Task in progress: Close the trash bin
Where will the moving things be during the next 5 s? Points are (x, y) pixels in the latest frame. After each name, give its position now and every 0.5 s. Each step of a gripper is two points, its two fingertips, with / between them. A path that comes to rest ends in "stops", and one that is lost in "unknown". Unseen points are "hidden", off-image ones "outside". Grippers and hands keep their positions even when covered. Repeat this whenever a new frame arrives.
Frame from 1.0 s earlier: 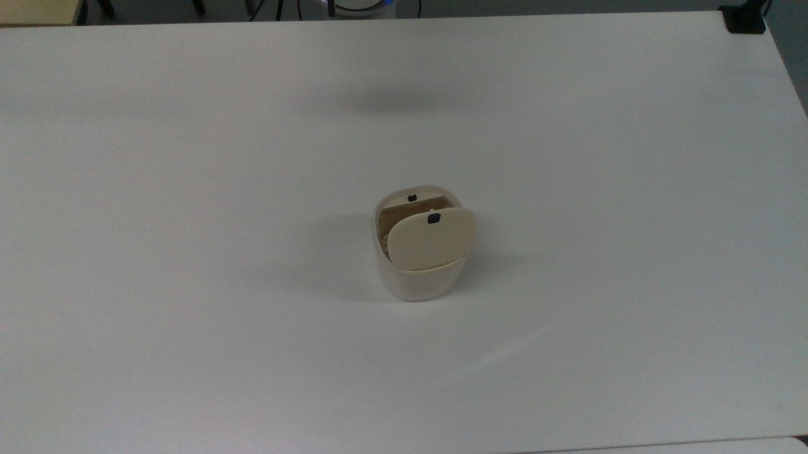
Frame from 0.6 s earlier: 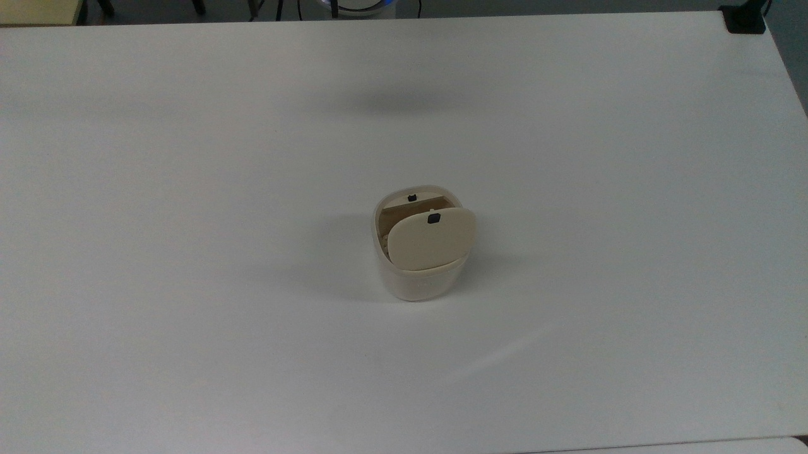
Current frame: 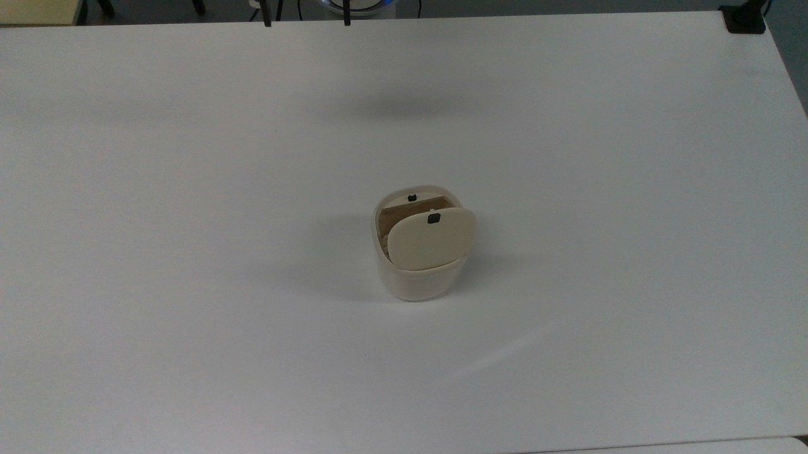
gripper: (270, 25)/(342, 23) (332, 87)/(345, 89) (402, 159)/(402, 159) (432, 218)/(432, 218) (449, 228)/(449, 228) (442, 233)/(442, 233) (430, 203)/(430, 204) (421, 199)/(421, 199) (420, 204)/(420, 205) (416, 194)/(417, 195) (376, 107)/(407, 126)

